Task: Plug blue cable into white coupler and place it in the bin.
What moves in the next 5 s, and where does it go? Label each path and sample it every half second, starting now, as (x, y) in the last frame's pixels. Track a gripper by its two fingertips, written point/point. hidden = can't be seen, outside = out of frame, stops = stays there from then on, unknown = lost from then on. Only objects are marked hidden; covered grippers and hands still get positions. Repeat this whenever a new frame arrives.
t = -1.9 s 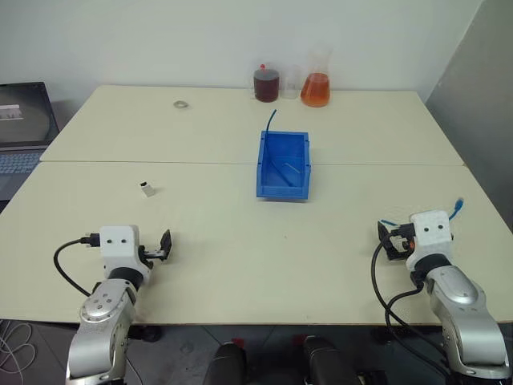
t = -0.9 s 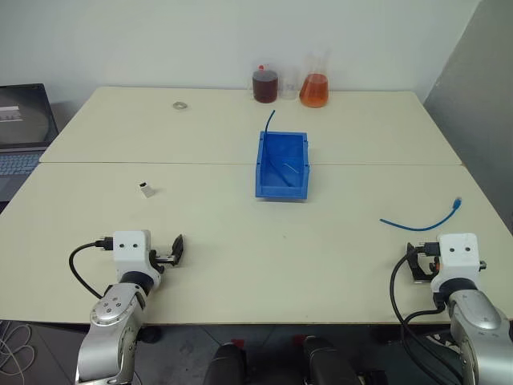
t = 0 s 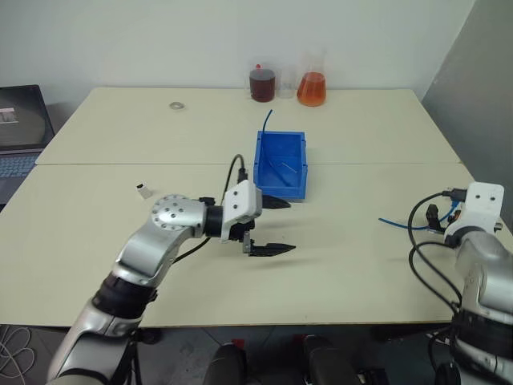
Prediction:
blue network cable: (426, 223) (426, 223) (426, 225) (366, 234) (303, 235) (268, 241) (262, 243) stops
left gripper: (291, 206)/(296, 247) (304, 215)/(305, 257) (298, 211)/(302, 251) (237, 230)/(257, 257) (189, 257)/(222, 270) (180, 259)/(217, 268) (176, 260)/(212, 270) (170, 254)/(205, 267) (182, 234)/(211, 249) (193, 215)/(218, 231) (220, 229)/(230, 258)
right gripper: (431, 205)/(467, 213) (430, 210)/(460, 223) (438, 213)/(442, 215) (358, 220)/(359, 223) (282, 223)/(281, 227) (249, 230)/(248, 234) (252, 218)/(247, 241) (266, 203)/(258, 234) (277, 188)/(269, 223) (287, 174)/(279, 211) (294, 171)/(285, 208)

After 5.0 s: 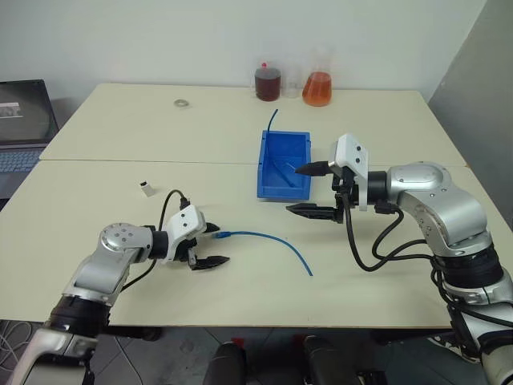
blue network cable: (262, 243) (262, 243) (262, 243) (260, 244) (333, 157) (361, 111) (371, 120) (367, 122) (363, 124) (363, 123) (364, 118)
left gripper: (220, 229)/(230, 258) (220, 224)/(225, 254) (215, 230)/(218, 250) (210, 237)/(211, 245) (265, 184)/(269, 188) (277, 160)/(281, 163) (285, 164)/(288, 168) (283, 166)/(288, 171) (281, 168)/(288, 175) (250, 178)/(265, 187) (178, 205)/(211, 212)
right gripper: (294, 171)/(285, 208) (298, 173)/(289, 209) (301, 171)/(290, 208) (303, 171)/(292, 207) (302, 174)/(289, 207) (304, 158)/(295, 172) (291, 162)/(282, 174) (290, 161)/(284, 169) (289, 160)/(285, 165) (292, 156)/(289, 159) (296, 151)/(293, 154)

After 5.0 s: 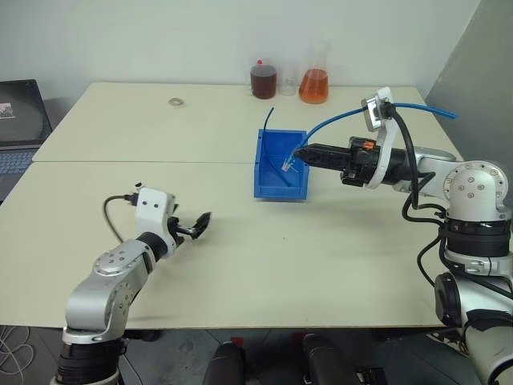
blue network cable: (364, 118) (354, 113) (351, 111) (351, 111) (351, 114) (358, 119) (354, 154) (340, 183) (328, 193) (322, 198) (319, 200)
small white coupler: (146, 190) (146, 190) (146, 190) (146, 190) (151, 188) (196, 198) (262, 237) (274, 251) stops
left gripper: (178, 205)/(211, 212) (142, 199)/(179, 204) (135, 192)/(168, 188) (138, 192)/(166, 186) (145, 192)/(156, 188) (191, 199)/(203, 203) (259, 233)/(268, 244) (273, 247)/(279, 259) (273, 245)/(279, 257) stops
right gripper: (296, 151)/(293, 154) (289, 148)/(286, 151) (287, 147)/(285, 150) (288, 148)/(285, 152) (289, 149)/(286, 152) (294, 153)/(291, 156) (297, 188)/(294, 192) (287, 217)/(285, 223) (279, 227)/(278, 234) (276, 231)/(275, 238) (274, 232)/(273, 238)

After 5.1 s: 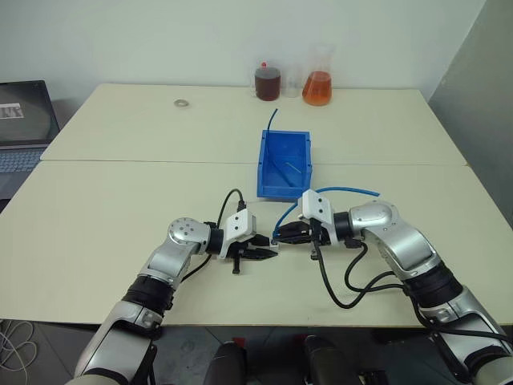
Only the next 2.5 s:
blue network cable: (318, 200) (313, 206) (312, 204) (318, 174) (321, 114) (297, 141)
small white coupler: (274, 247) (273, 247) (271, 248) (272, 224) (273, 166) (265, 182)
left gripper: (273, 242)/(278, 254) (271, 242)/(277, 253) (268, 238)/(274, 252) (253, 209)/(265, 237) (228, 185)/(253, 206) (220, 180)/(249, 197)
right gripper: (274, 232)/(273, 238) (273, 233)/(270, 241) (272, 233)/(269, 241) (274, 207)/(273, 213) (282, 143)/(280, 147) (278, 154)/(277, 158)

